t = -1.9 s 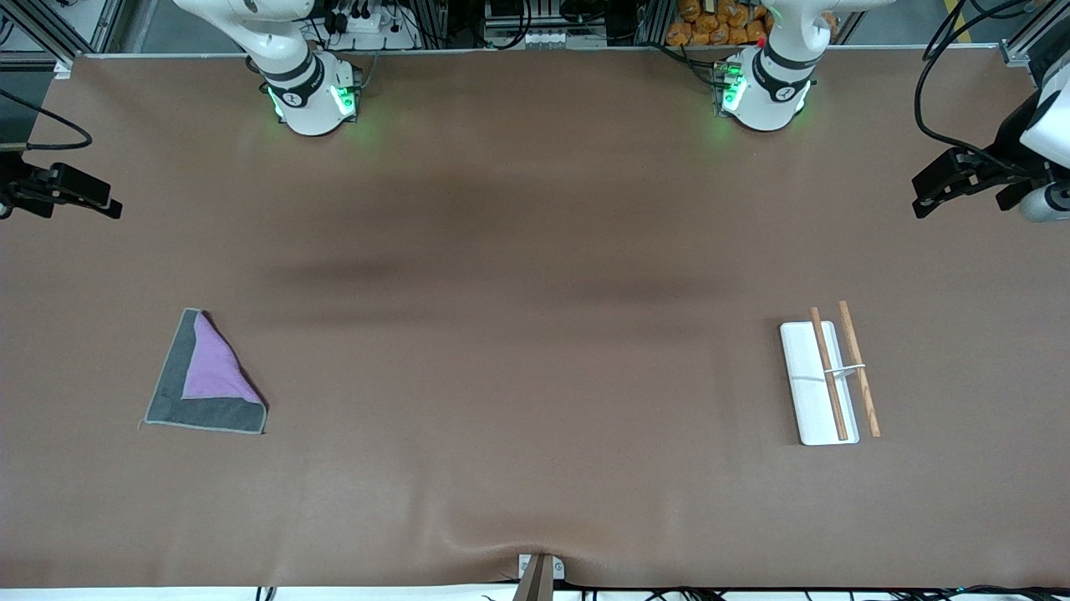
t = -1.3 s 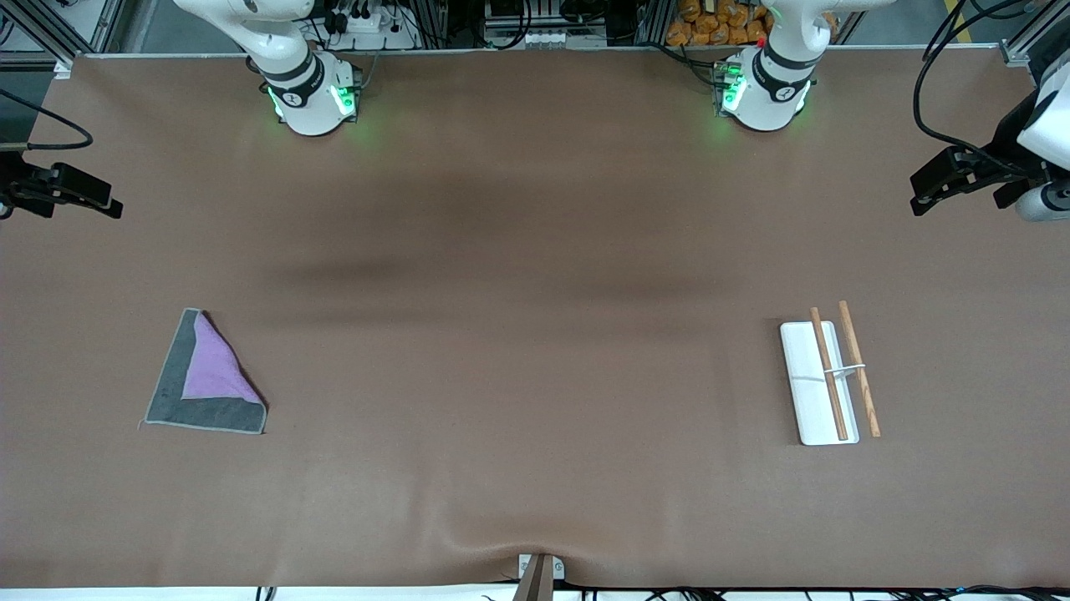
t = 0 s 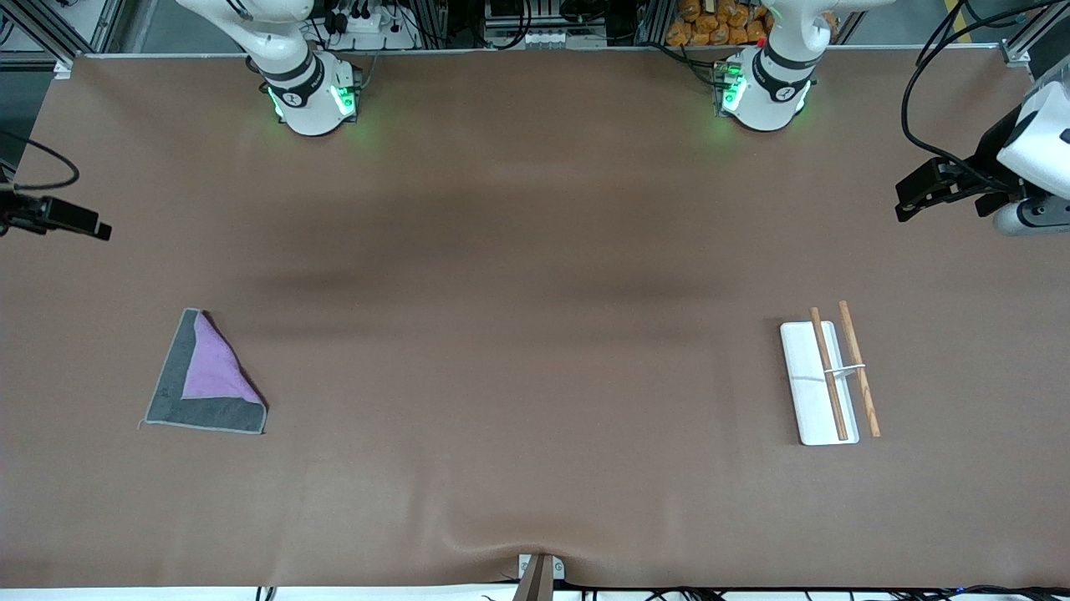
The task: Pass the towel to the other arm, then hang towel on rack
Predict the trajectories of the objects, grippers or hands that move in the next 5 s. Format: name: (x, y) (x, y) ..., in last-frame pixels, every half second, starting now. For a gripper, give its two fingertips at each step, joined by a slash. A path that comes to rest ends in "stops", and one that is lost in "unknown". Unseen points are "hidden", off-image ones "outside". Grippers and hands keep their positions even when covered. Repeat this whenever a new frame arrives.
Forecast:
purple and gray towel: (201, 381) (201, 381) (201, 381) (201, 381) (201, 381) (202, 381) (215, 385) (250, 393) (286, 402) (364, 391) (479, 358)
robot's left gripper: (902, 216)/(974, 211) (902, 217)/(975, 211) (899, 225)/(971, 219) (895, 232)/(966, 227) (891, 235)/(961, 230) (889, 236)/(958, 231) (887, 237)/(957, 231) (887, 238)/(957, 233) (886, 238)/(955, 234) (880, 251)/(948, 246) (851, 271)/(912, 269)
robot's right gripper: (48, 227)/(107, 232) (73, 286)/(127, 291) (135, 327)/(185, 330) (187, 374)/(233, 373) (205, 382)/(249, 381) (216, 388)/(252, 387) (233, 390)/(237, 390) (212, 399)/(214, 399) (234, 405)/(236, 405) (342, 389)/(345, 388) (462, 339)/(464, 337)

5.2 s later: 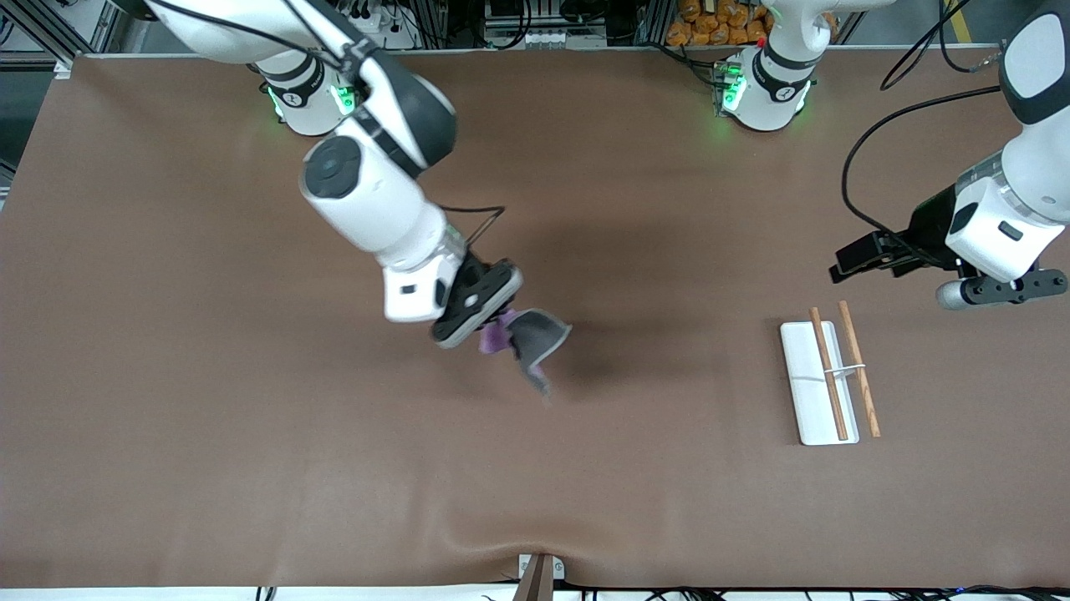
purple and gray towel: (528, 342) (573, 315) (600, 299) (600, 297) (596, 297) (594, 297) (598, 299) (640, 321) (761, 341) (726, 324) (805, 325)
robot's left gripper: (834, 277)/(890, 271) (765, 281)/(812, 264) (697, 292)/(739, 270) (640, 286)/(678, 264) (615, 292)/(647, 274) (617, 287)/(632, 279) (625, 285)/(626, 284) (668, 293)/(669, 292) (754, 293)/(754, 293) (784, 298)/(785, 298) (855, 305)/(856, 305)
robot's right gripper: (507, 322)/(509, 321) (564, 290)/(565, 288) (582, 274)/(583, 272) (581, 274)/(583, 272) (581, 274)/(583, 272) (581, 274)/(583, 272) (582, 274)/(583, 272) (584, 278)/(591, 268) (536, 312)/(572, 272) (443, 354)/(490, 317) (275, 395)/(329, 373)

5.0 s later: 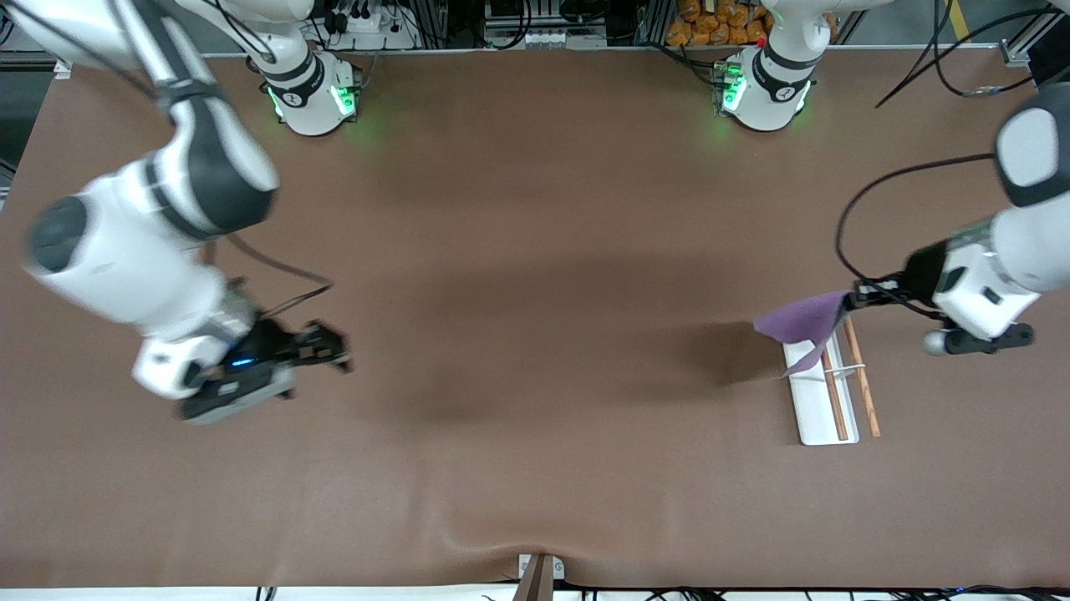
purple and gray towel: (804, 324) (819, 333) (834, 343) (844, 349) (851, 352) (857, 355) (847, 357) (831, 359) stops
robot's left gripper: (849, 304)/(850, 304) (895, 309)/(896, 309) (917, 317)/(918, 317) (926, 336)/(927, 336) (945, 346)/(946, 346) (963, 344)/(964, 344) (965, 345)/(968, 346) (986, 340)/(1020, 350) (989, 317)/(1041, 329) (938, 309)/(992, 302) (930, 302)/(999, 292)
robot's right gripper: (289, 393)/(343, 369) (137, 357)/(189, 351) (110, 324)/(166, 320) (87, 277)/(150, 272) (73, 267)/(139, 263) (60, 257)/(127, 255) (27, 220)/(96, 223) (25, 213)/(94, 217) (26, 210)/(93, 217) (32, 206)/(97, 214) (20, 209)/(87, 213)

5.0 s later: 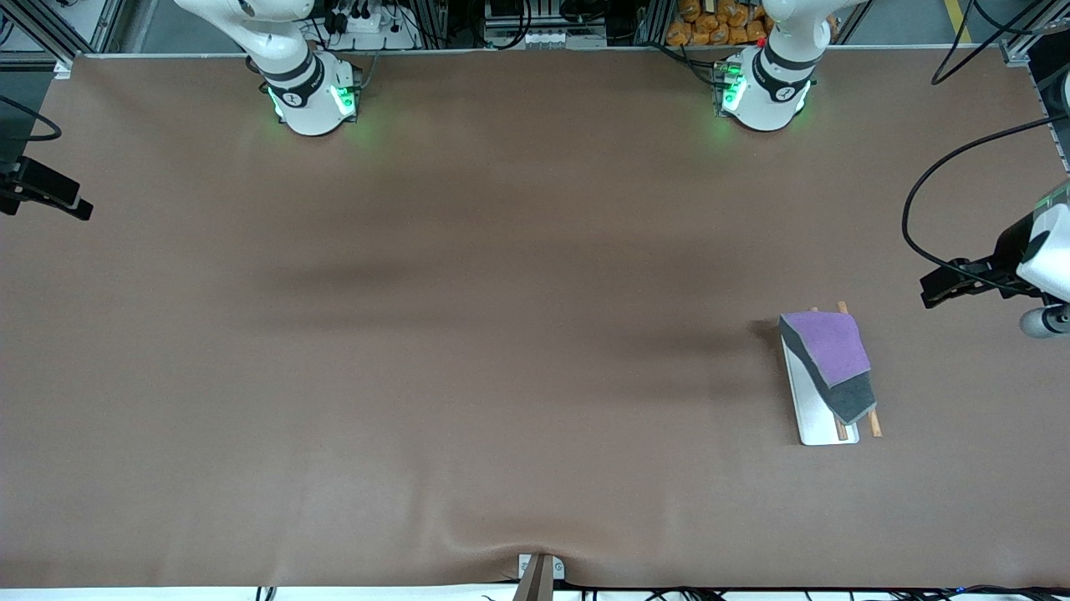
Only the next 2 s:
robot's left gripper: (929, 301)/(999, 291) (941, 261)/(1020, 251) (935, 250)/(1011, 238) (921, 219)/(995, 208) (901, 193)/(974, 183)
robot's right gripper: (19, 209)/(87, 213) (33, 211)/(102, 212) (45, 211)/(114, 210) (44, 212)/(113, 212) (48, 218)/(116, 218)

